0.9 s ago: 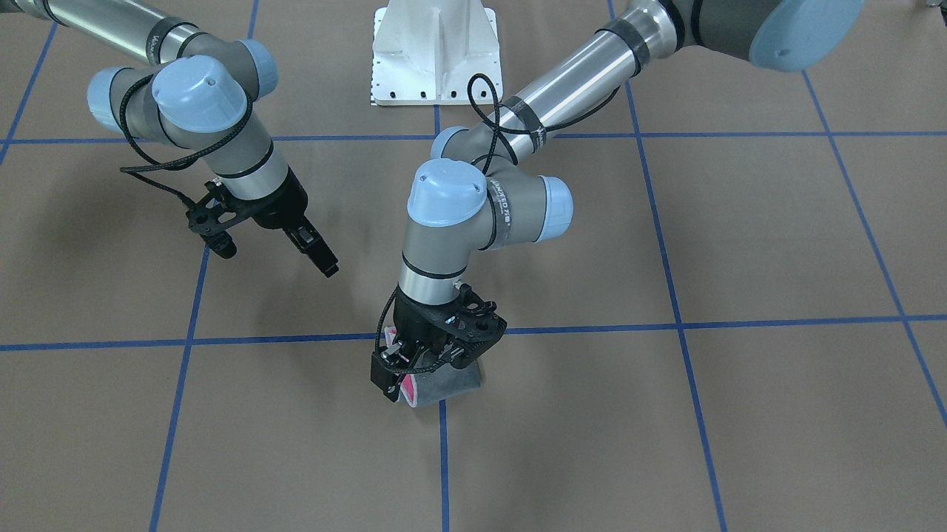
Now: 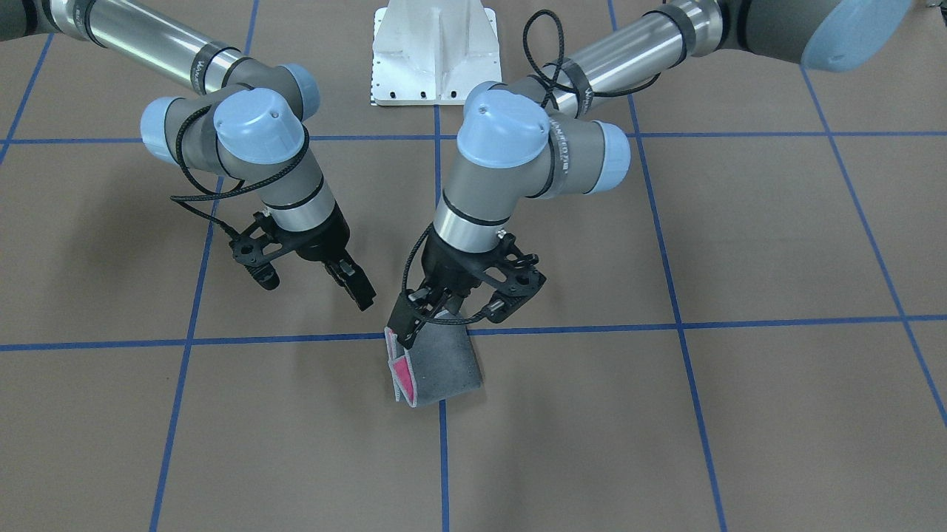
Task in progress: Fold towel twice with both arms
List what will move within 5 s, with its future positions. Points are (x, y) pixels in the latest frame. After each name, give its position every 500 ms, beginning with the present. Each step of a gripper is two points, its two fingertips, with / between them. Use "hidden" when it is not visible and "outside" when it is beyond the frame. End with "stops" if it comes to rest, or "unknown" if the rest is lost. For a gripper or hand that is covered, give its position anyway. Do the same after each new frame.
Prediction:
grey and pink folded towel: (435, 359) (435, 359) (435, 359) (435, 359) (435, 359) (435, 359) (435, 359) (434, 358) (432, 356) (426, 345) (419, 329)
robot's left gripper: (446, 315)/(403, 345) (505, 284)/(467, 311) stops
robot's right gripper: (365, 307)/(336, 273) (390, 349)/(366, 311) (415, 331)/(388, 297) (412, 334)/(387, 303) (409, 342)/(385, 312) (417, 349)/(393, 319) (416, 349)/(393, 321) (413, 349)/(394, 326) (405, 336)/(405, 336) (395, 331)/(394, 331) (391, 314)/(390, 313)

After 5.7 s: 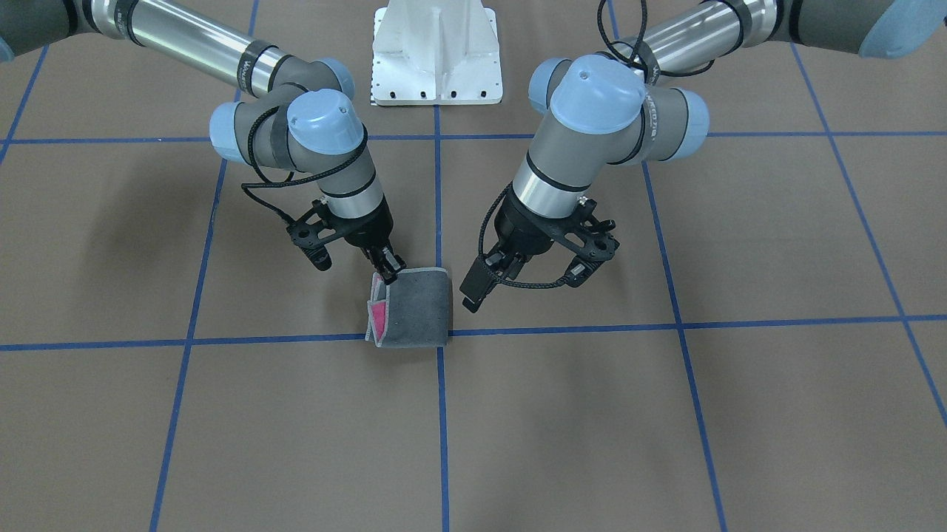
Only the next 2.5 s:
robot's left gripper: (507, 278)/(470, 307) (506, 278)/(469, 307) (506, 278)/(469, 307) (529, 280)/(491, 307) (651, 247)/(602, 258) (837, 219)/(776, 214)
robot's right gripper: (390, 282)/(390, 282) (386, 273)/(371, 257) (393, 272)/(365, 243) (376, 300)/(347, 268) (265, 318)/(225, 291) (101, 304)/(47, 290)

